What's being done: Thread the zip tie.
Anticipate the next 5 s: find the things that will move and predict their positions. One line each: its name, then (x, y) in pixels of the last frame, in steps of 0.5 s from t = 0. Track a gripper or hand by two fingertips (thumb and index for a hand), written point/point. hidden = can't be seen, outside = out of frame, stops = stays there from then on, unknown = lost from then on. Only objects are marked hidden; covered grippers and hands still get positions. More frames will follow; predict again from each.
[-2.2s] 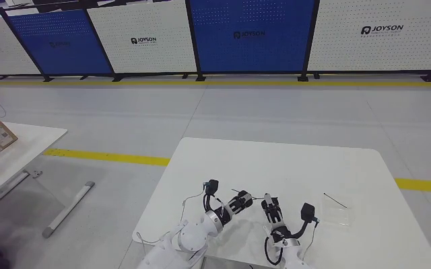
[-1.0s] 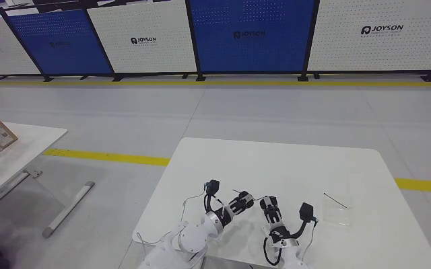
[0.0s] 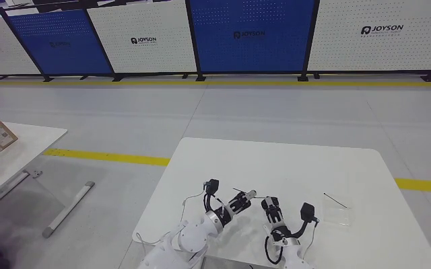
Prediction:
black zip tie: (244, 192) (245, 191) (245, 191) (245, 190) (245, 190) (242, 185) (237, 177) (235, 175) (235, 176) (243, 183) (247, 186)
black zip tie: (265, 198) (265, 198) (265, 197) (265, 197) (266, 196) (264, 188) (257, 174) (254, 171) (254, 171) (262, 180) (267, 185)
robot's left gripper: (248, 196)/(257, 191) (250, 190)/(250, 190) (250, 191)/(250, 191) (250, 190)/(250, 190) (252, 191)/(252, 190) (246, 181)/(246, 181) (237, 173)/(237, 173) (236, 172)/(236, 172) (239, 175)/(239, 175) (245, 180)/(245, 180) (250, 185)/(250, 184)
robot's right gripper: (266, 197)/(266, 197) (267, 197)/(267, 197) (266, 197)/(266, 197) (267, 197)/(267, 197) (265, 195)/(266, 196) (270, 193)/(275, 210) (259, 194)/(281, 206) (252, 197)/(277, 204) (248, 200)/(275, 204) (250, 199)/(277, 204) (252, 197)/(264, 199)

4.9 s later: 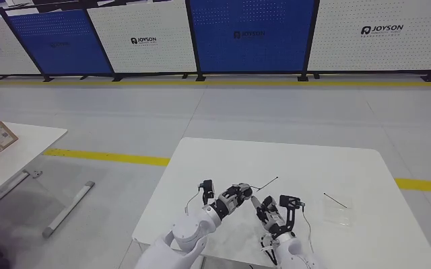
black zip tie: (267, 184) (269, 189) (269, 190) (268, 191) (269, 191) (270, 192) (271, 194) (268, 192) (265, 192) (262, 191) (259, 193)
robot's left gripper: (249, 183)/(249, 183) (253, 189)/(253, 189) (253, 190)/(253, 190) (253, 191)/(253, 191) (253, 188)/(253, 188) (253, 189)/(253, 188) (254, 190)/(254, 190) (254, 191)/(254, 191) (254, 189)/(254, 189) (253, 185)/(253, 185) (253, 184)/(253, 184)
robot's right gripper: (250, 197)/(267, 200) (254, 198)/(264, 199) (254, 197)/(264, 198) (259, 196)/(260, 196) (258, 198)/(258, 198) (256, 198)/(263, 199) (256, 196)/(263, 197) (259, 196)/(259, 196) (258, 197)/(258, 197) (255, 197)/(256, 197) (255, 198)/(255, 198)

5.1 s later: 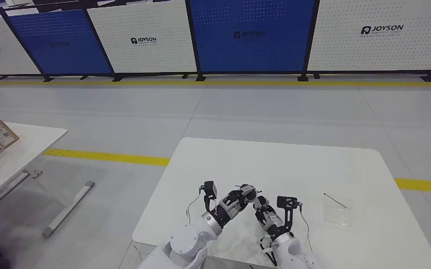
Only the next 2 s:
black zip tie: (247, 188) (247, 188) (240, 184) (232, 180) (228, 178)
black zip tie: (258, 193) (257, 193) (249, 190) (241, 187) (236, 186)
robot's left gripper: (253, 184)/(253, 184) (254, 185)/(254, 185) (245, 178)/(245, 178) (229, 175)/(228, 175) (228, 175)/(228, 174)
robot's right gripper: (255, 198)/(255, 198) (254, 198)/(255, 198) (277, 192)/(291, 197) (349, 196)/(346, 205) (352, 196)/(348, 206)

